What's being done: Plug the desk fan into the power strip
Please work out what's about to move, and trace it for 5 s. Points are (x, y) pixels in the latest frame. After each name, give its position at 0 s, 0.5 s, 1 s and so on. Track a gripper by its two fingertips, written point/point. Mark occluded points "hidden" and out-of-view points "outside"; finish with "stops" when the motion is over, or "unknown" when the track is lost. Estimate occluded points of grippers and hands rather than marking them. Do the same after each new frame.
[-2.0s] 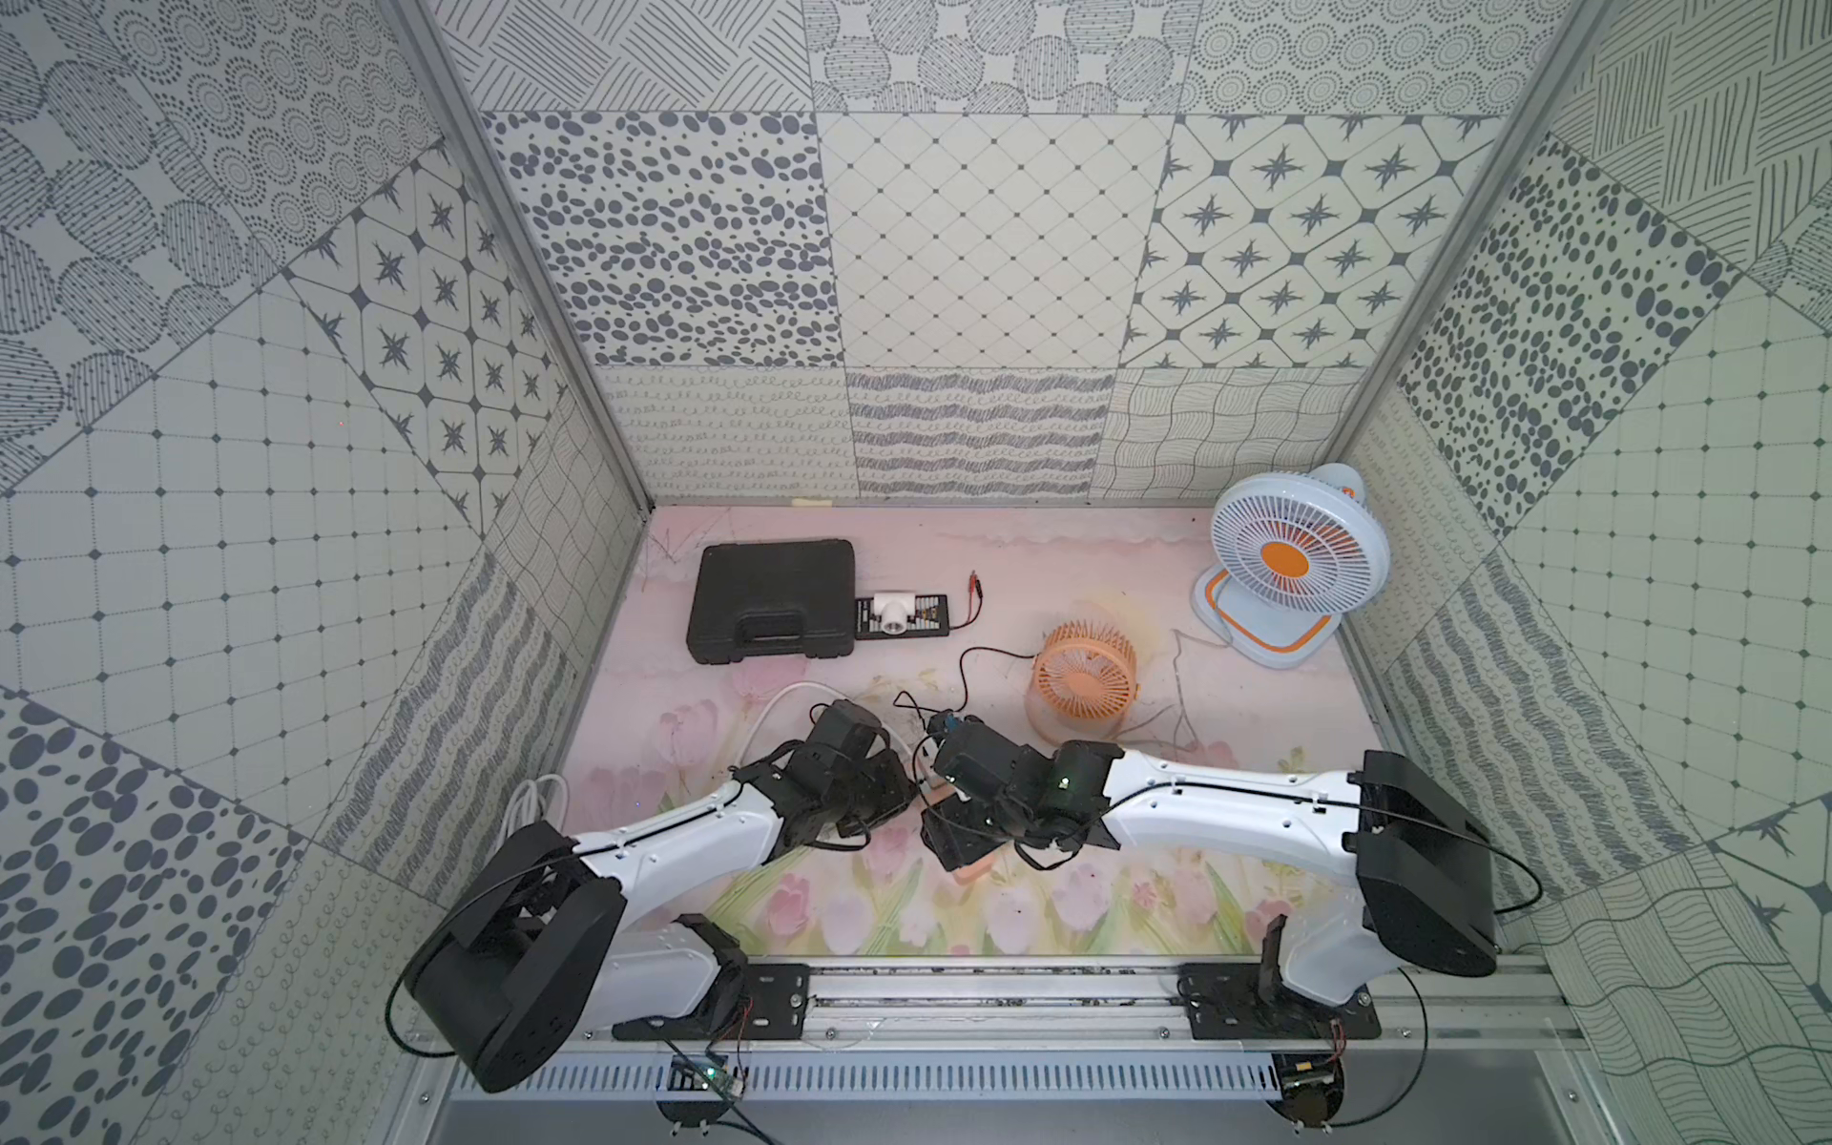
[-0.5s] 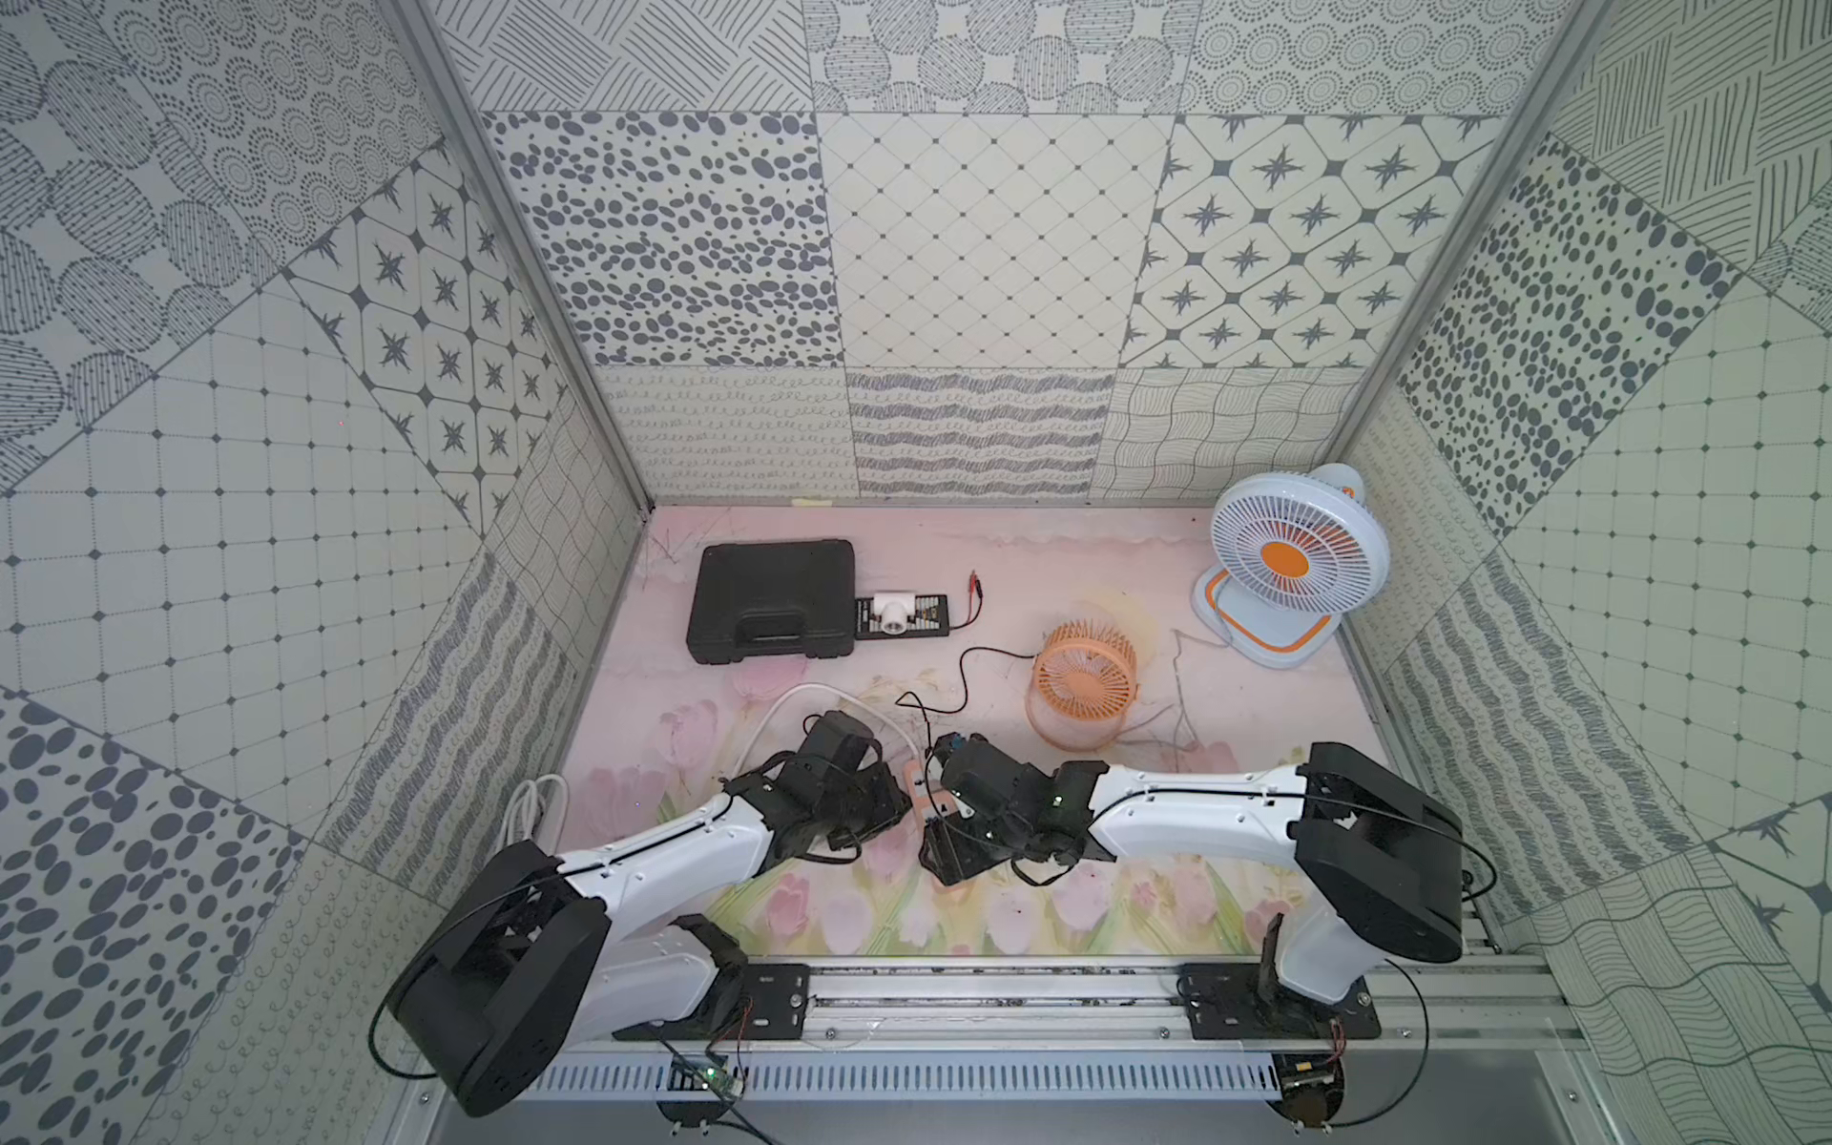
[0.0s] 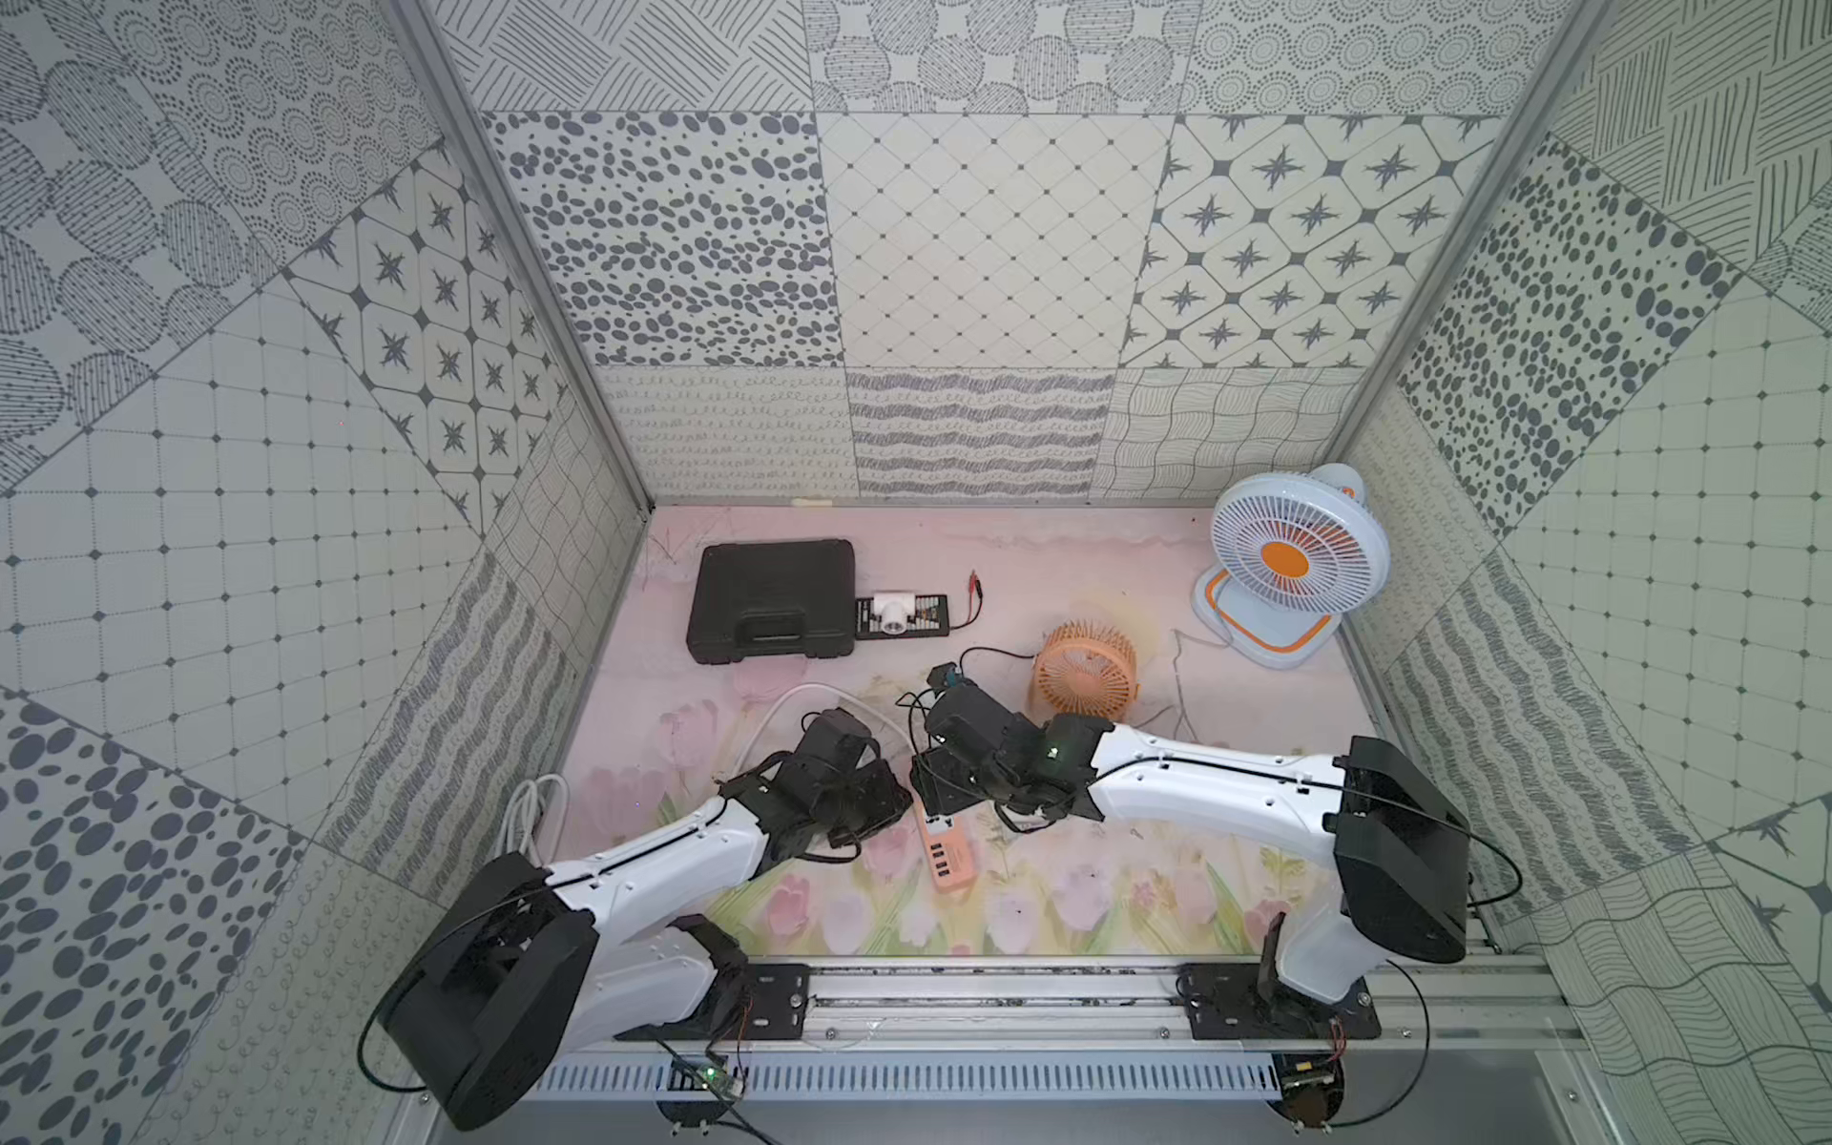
left gripper: (913, 804)/(902, 781) (916, 804)/(905, 781) (916, 806)/(905, 783) (916, 807)/(905, 784) (918, 806)/(906, 783) (942, 808)/(935, 789) (982, 813)/(982, 801) (1013, 824)/(1011, 813) (1011, 830)/(1011, 819) (1037, 872)/(1036, 858) (1043, 886)/(1040, 873)
right gripper: (927, 810)/(916, 790) (925, 790)/(913, 770) (925, 800)/(913, 780) (925, 808)/(913, 788) (928, 819)/(917, 799) (973, 834)/(965, 814) (1045, 850)/(1042, 830) (1036, 827)/(1033, 813) (1045, 824)/(1045, 810) stops

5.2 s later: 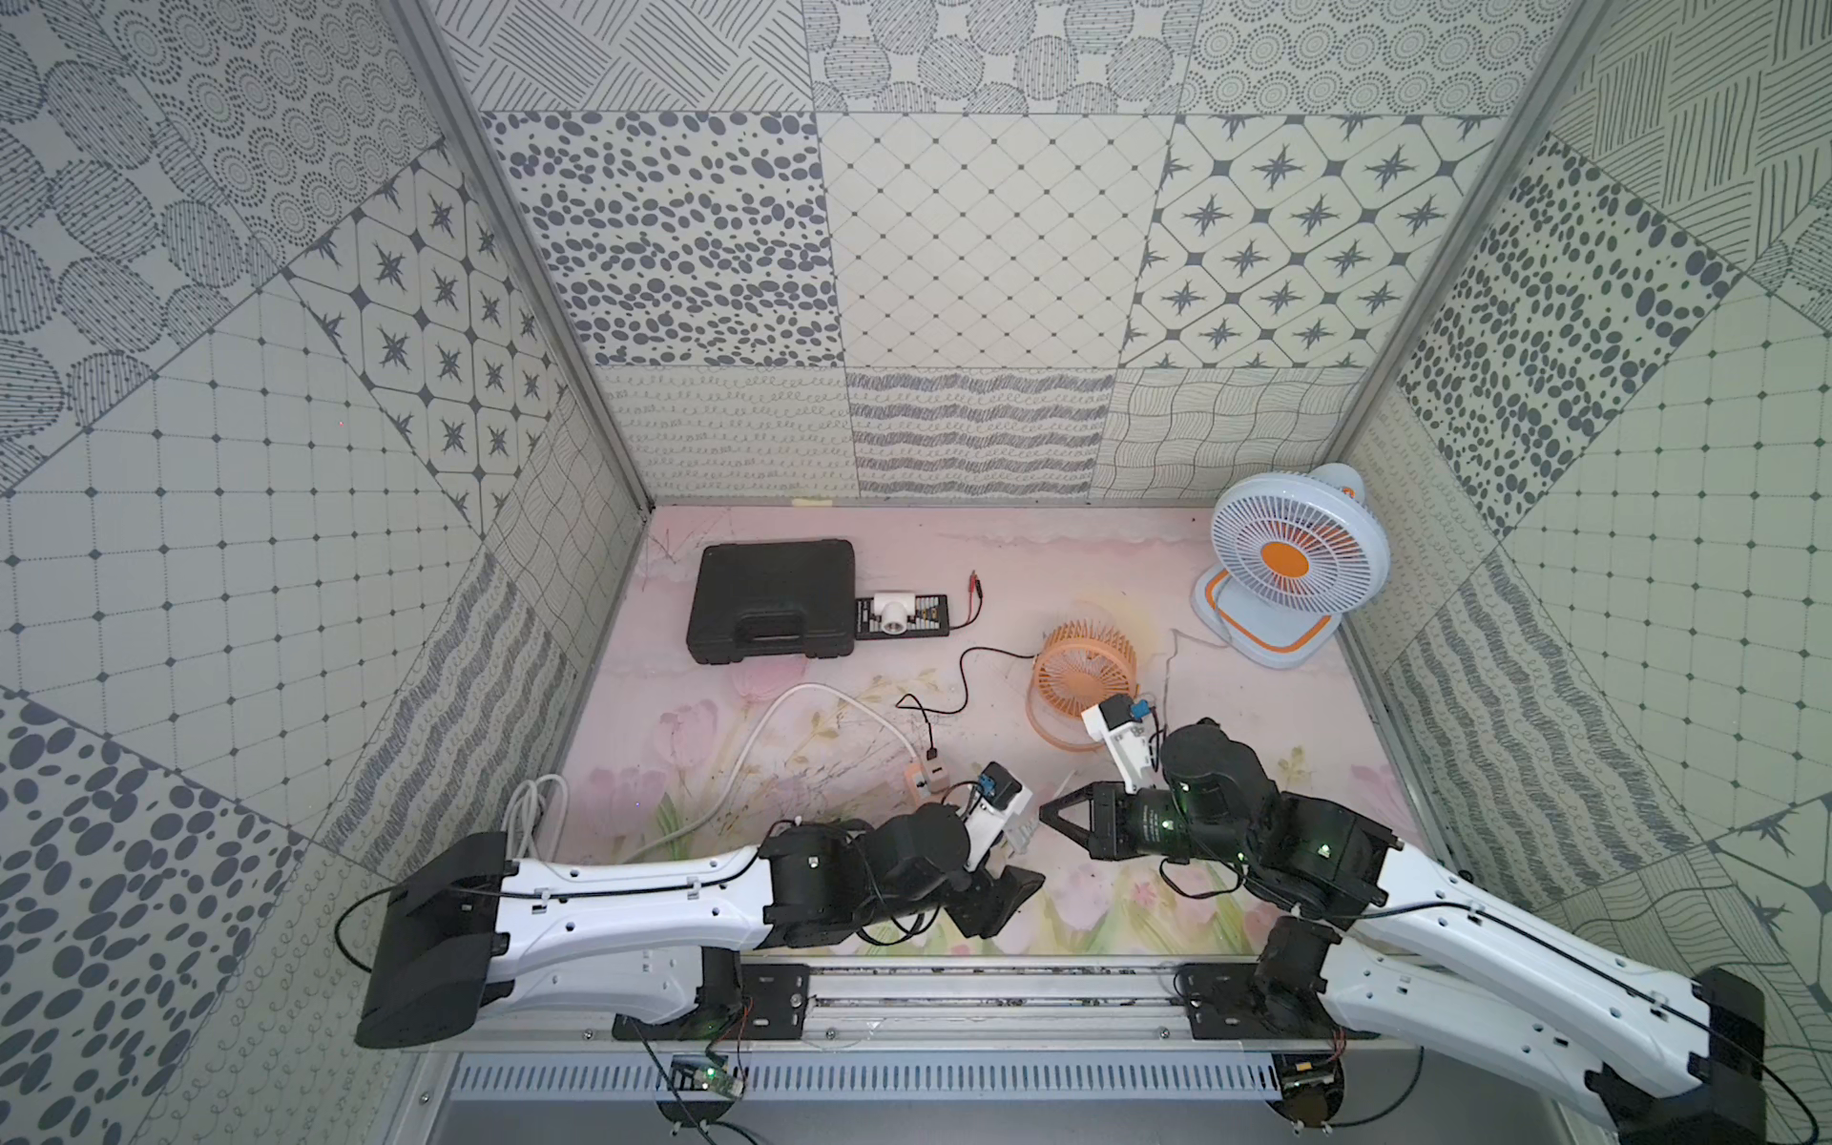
left gripper: (1039, 885)/(1036, 873) (1035, 877)/(1032, 867) (1030, 870)/(1028, 862) (1022, 862)/(1016, 850) (1020, 857)/(1009, 843) (1013, 860)/(1002, 843) (1007, 863)/(996, 846) (1001, 866)/(990, 849) (973, 823)/(969, 806) (915, 803)/(910, 783) (903, 826)/(896, 806)
right gripper: (1042, 819)/(1042, 807) (1036, 820)/(1036, 810) (1030, 822)/(1030, 813) (1025, 822)/(1025, 813) (1013, 829)/(1013, 820) (1003, 838)/(1003, 829) (996, 843)/(996, 835) (990, 844)/(990, 836) (1008, 831)/(1008, 820) (1025, 818)/(1025, 807) (997, 821)/(997, 810)

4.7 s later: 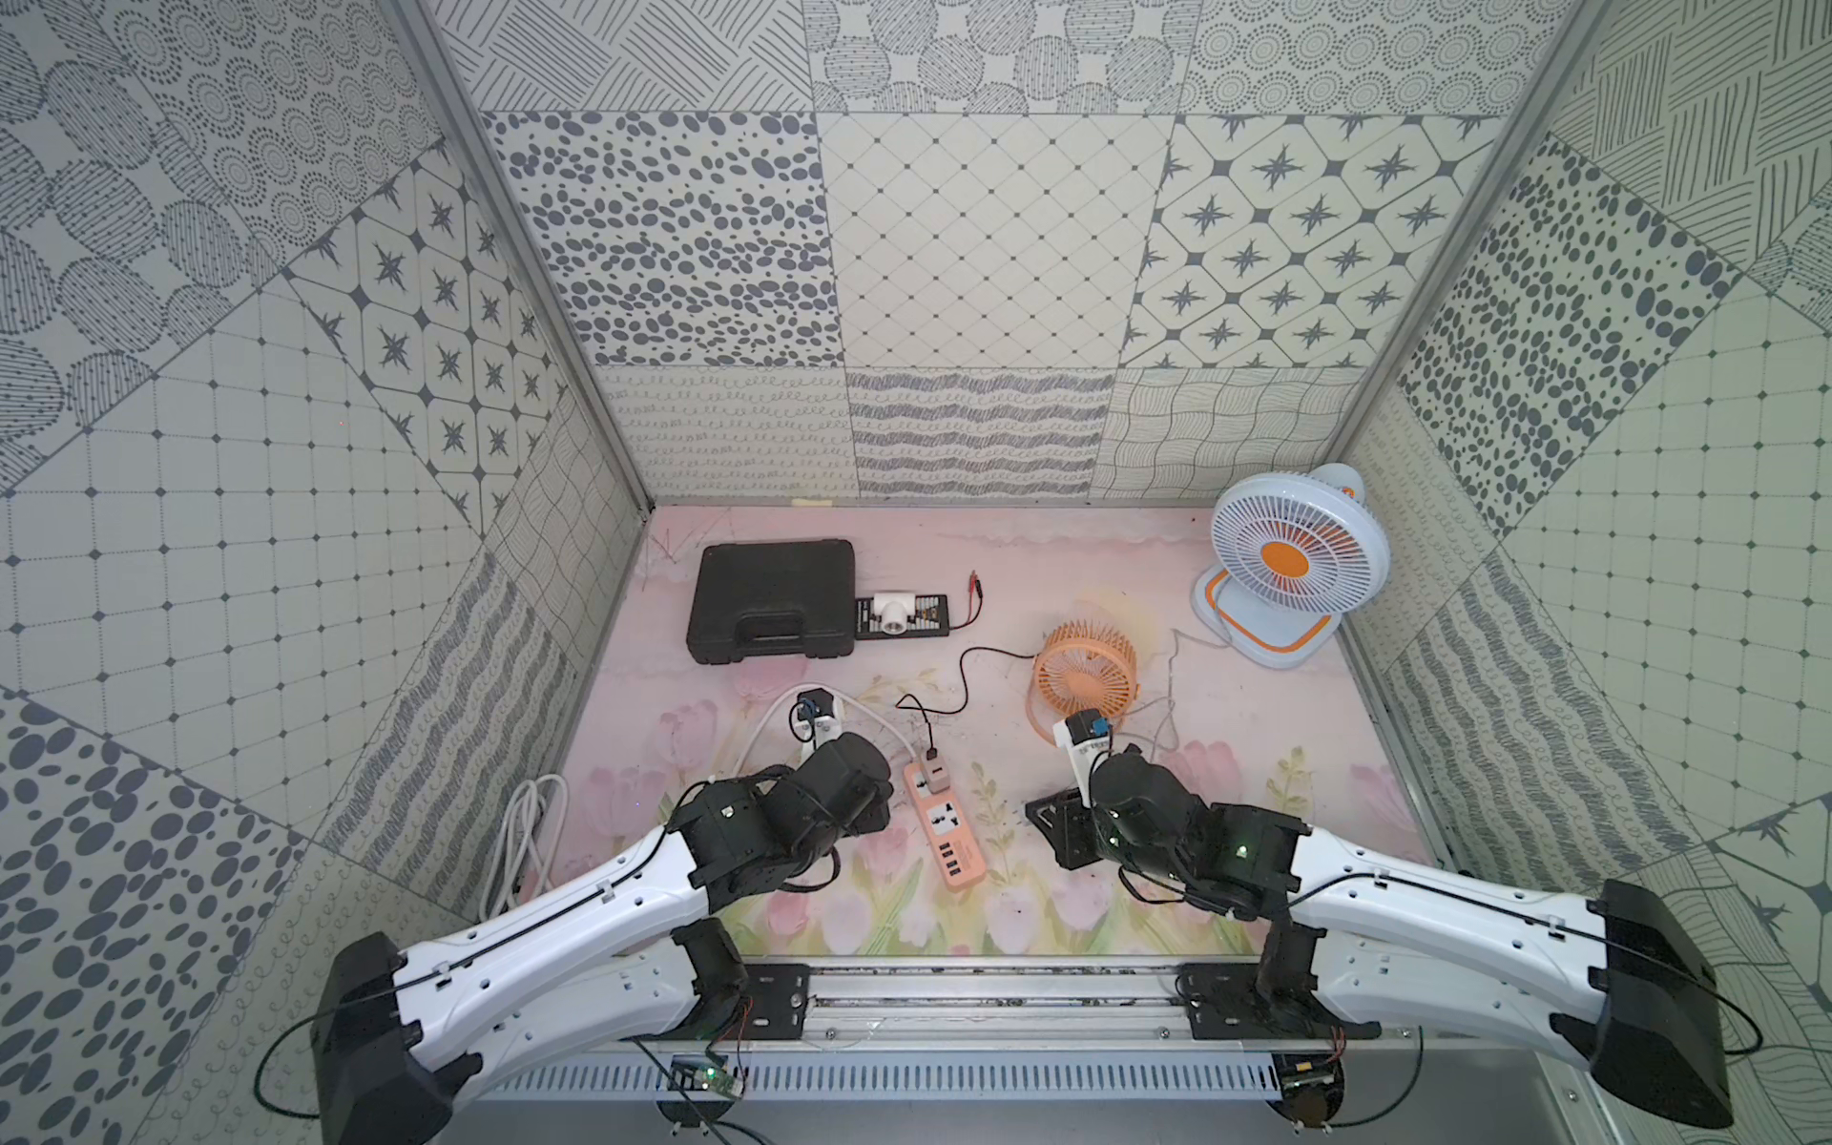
white fan plug: (1025, 810) (979, 819) (953, 810) (952, 814) (951, 818) (950, 822) hidden hidden hidden hidden hidden
left gripper: (887, 810)/(879, 787) (913, 836)/(907, 819) (939, 830)/(933, 813) stops
right gripper: (1028, 816)/(1028, 804) (976, 824)/(976, 813) (956, 813)/(956, 801) (955, 817)/(955, 806) (954, 821)/(954, 810) (951, 825)/(951, 813) (942, 826)/(942, 813) (932, 828)/(932, 814) stops

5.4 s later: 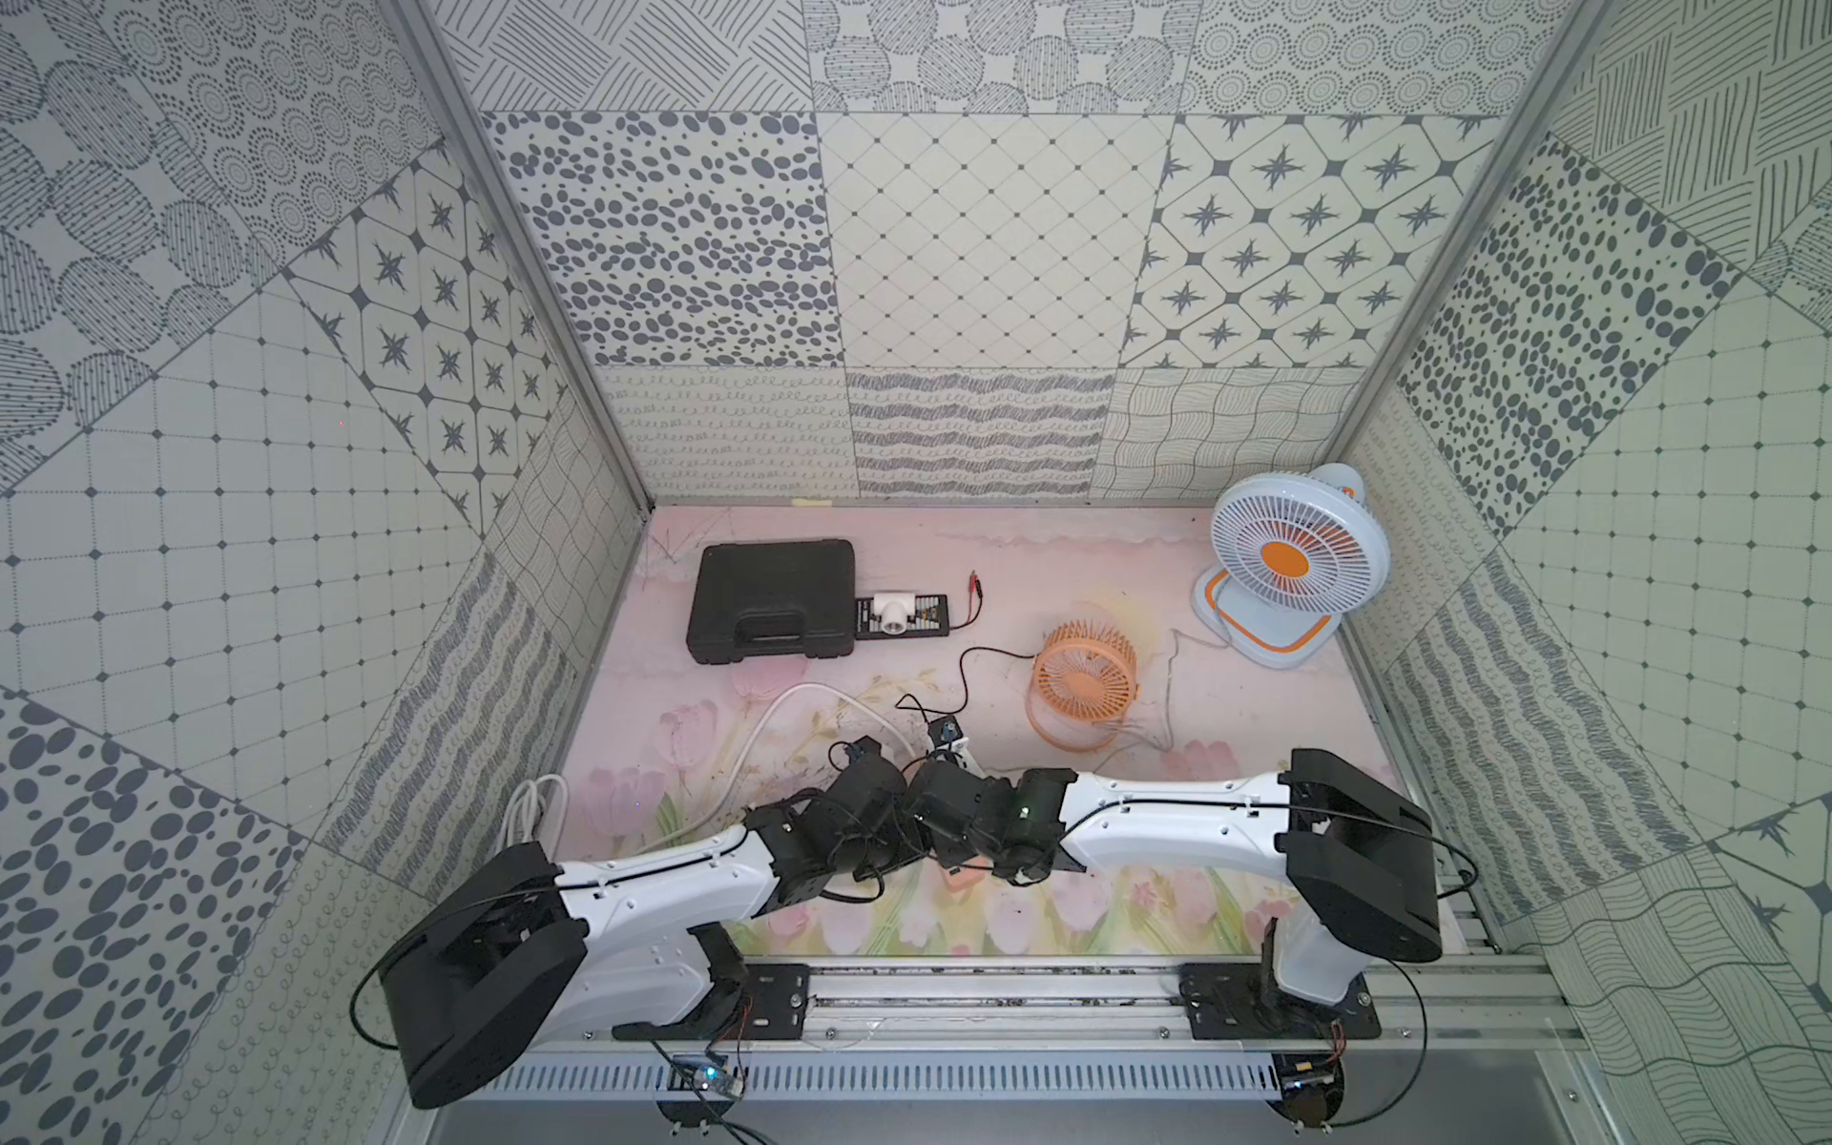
left gripper: (933, 842)/(925, 819) (931, 842)/(925, 819) (930, 842)/(925, 819) (933, 842)/(925, 819) (932, 842)/(924, 819) (927, 842)/(922, 819) (927, 842)/(922, 819) (927, 842)/(922, 819) (927, 839)/(922, 819) (924, 809)/(918, 781) (870, 746)/(874, 691)
right gripper: (927, 833)/(925, 816) (932, 831)/(927, 814) (933, 830)/(927, 813) (933, 827)/(927, 810) (933, 828)/(927, 811) (933, 830)/(927, 813) (936, 836)/(927, 819) (942, 856)/(930, 836) (982, 896)/(965, 864) (1038, 890)/(1011, 846) (1114, 828)/(1086, 765)

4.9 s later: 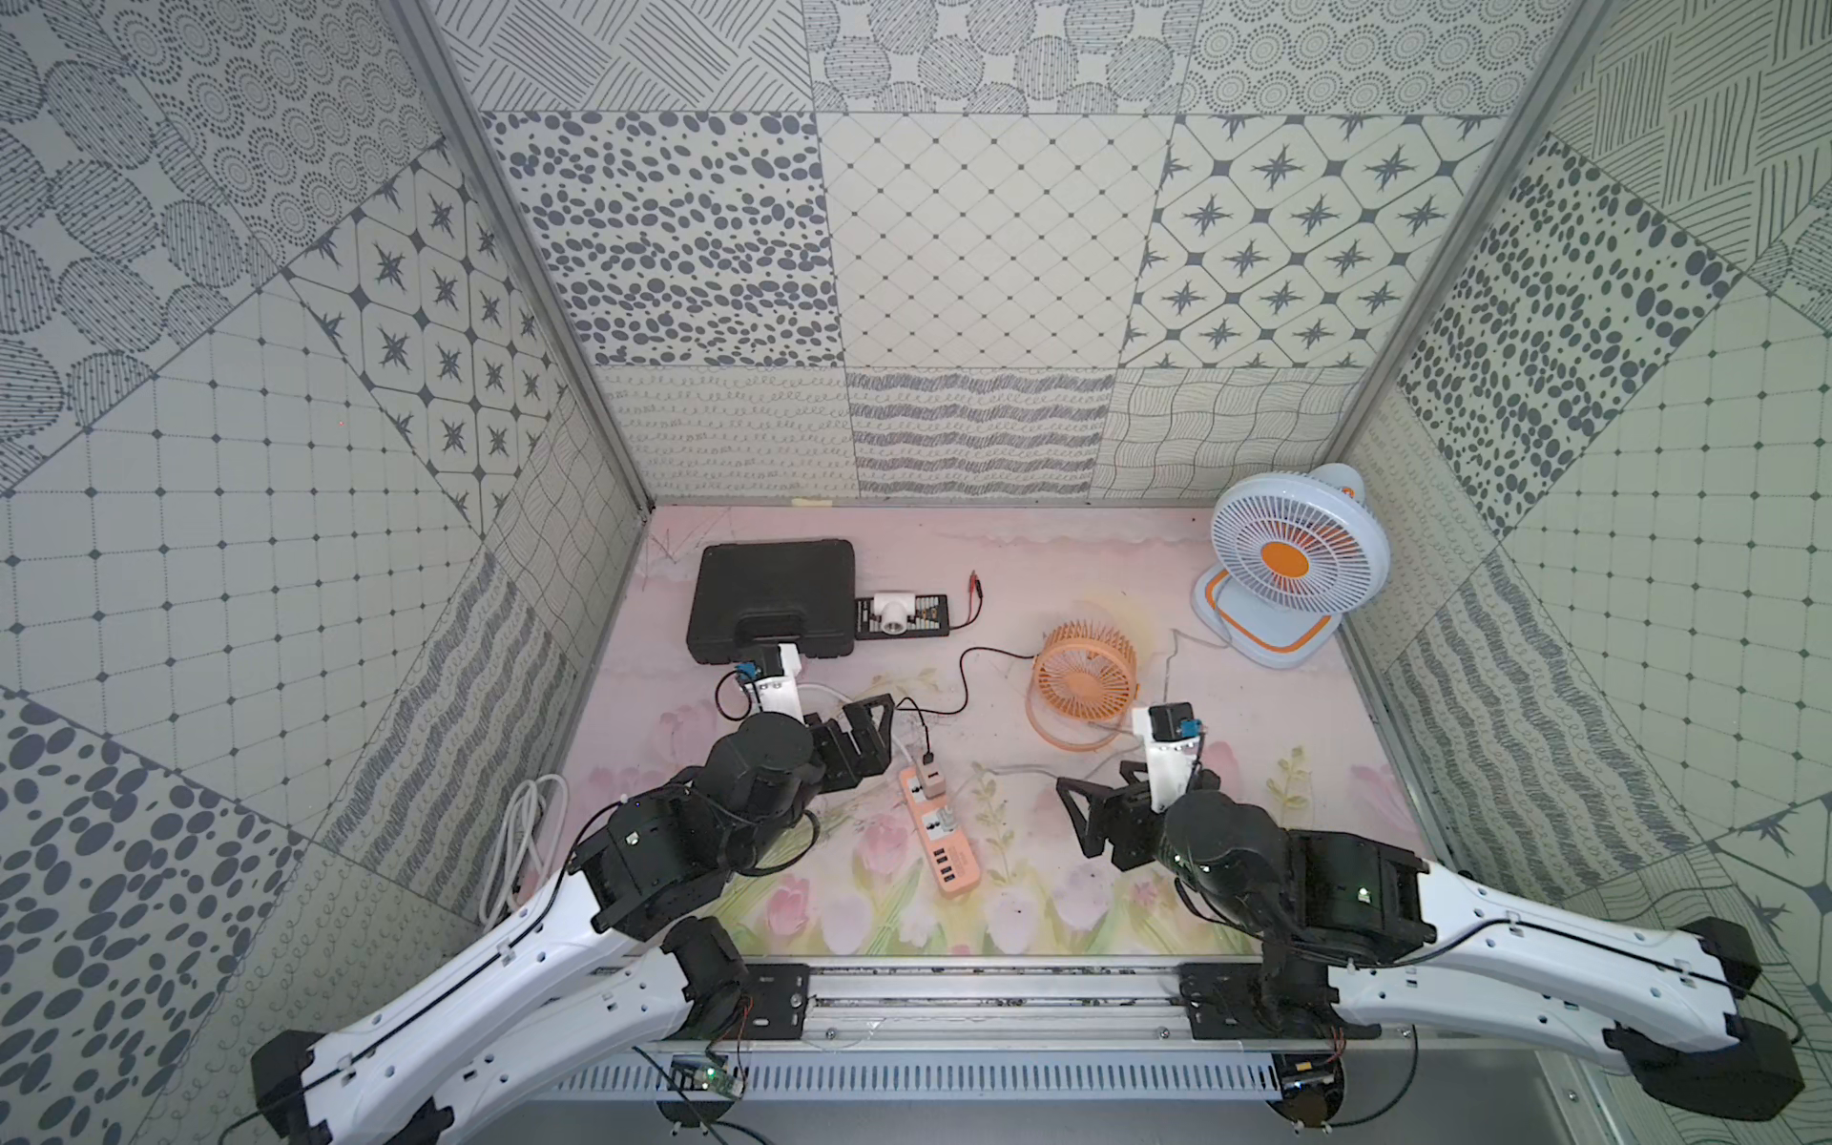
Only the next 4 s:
left gripper: (887, 759)/(890, 698) (799, 696)/(807, 661) (805, 707)/(806, 670) (811, 718)/(805, 678) stops
right gripper: (1091, 853)/(1059, 781) (1208, 727)/(1194, 701) (1195, 718)/(1191, 684) (1181, 707)/(1187, 665) (1177, 693)/(1185, 650) stops

